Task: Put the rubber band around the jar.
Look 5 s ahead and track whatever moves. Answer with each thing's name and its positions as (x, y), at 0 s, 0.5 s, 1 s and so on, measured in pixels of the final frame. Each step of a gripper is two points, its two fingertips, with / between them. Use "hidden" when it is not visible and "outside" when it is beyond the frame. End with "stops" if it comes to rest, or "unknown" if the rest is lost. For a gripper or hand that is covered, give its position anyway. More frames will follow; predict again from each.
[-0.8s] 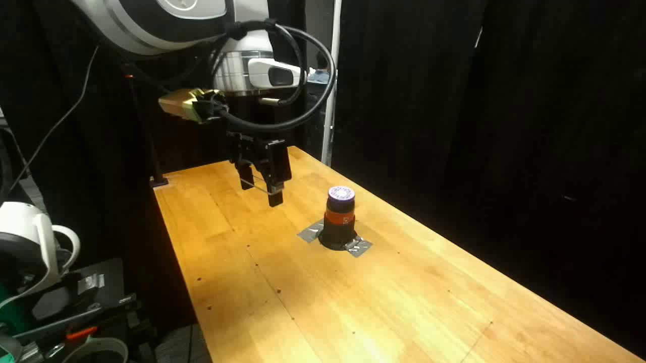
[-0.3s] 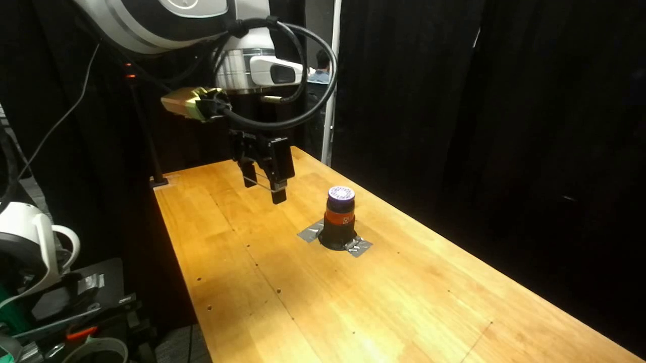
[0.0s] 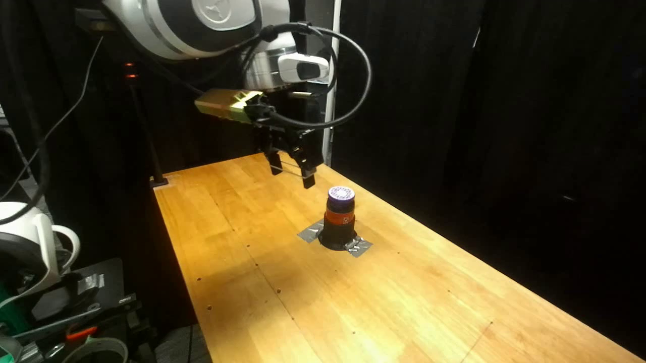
thin rubber band: (292, 170) (322, 166) (343, 177) (359, 188) (356, 191) (347, 192) (338, 192) (332, 195) (332, 197) (327, 199) (323, 201)
gripper: (309, 186)/(279, 174) (339, 178)/(308, 165) (361, 187)/(331, 172) (374, 204)/(344, 188) (367, 207)/(339, 191) (356, 207)/(328, 192) (351, 205)/(323, 192) (341, 211)/(314, 197) (342, 210)/(317, 199) (331, 211)/(309, 200) (313, 210)/(297, 201)

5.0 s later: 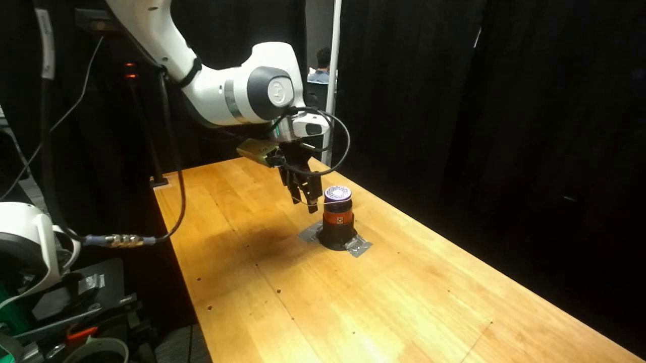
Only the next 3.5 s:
thin rubber band: (323, 201) (329, 201) (330, 198) (331, 197) (331, 200) (334, 201) (338, 202) (341, 203)
gripper: (313, 210)/(297, 201) (316, 209)/(313, 207) (321, 195)/(319, 193) (312, 192)/(309, 190) (310, 204)/(308, 202) (313, 199)/(312, 196) (309, 195)/(308, 193) (315, 189)/(309, 184)

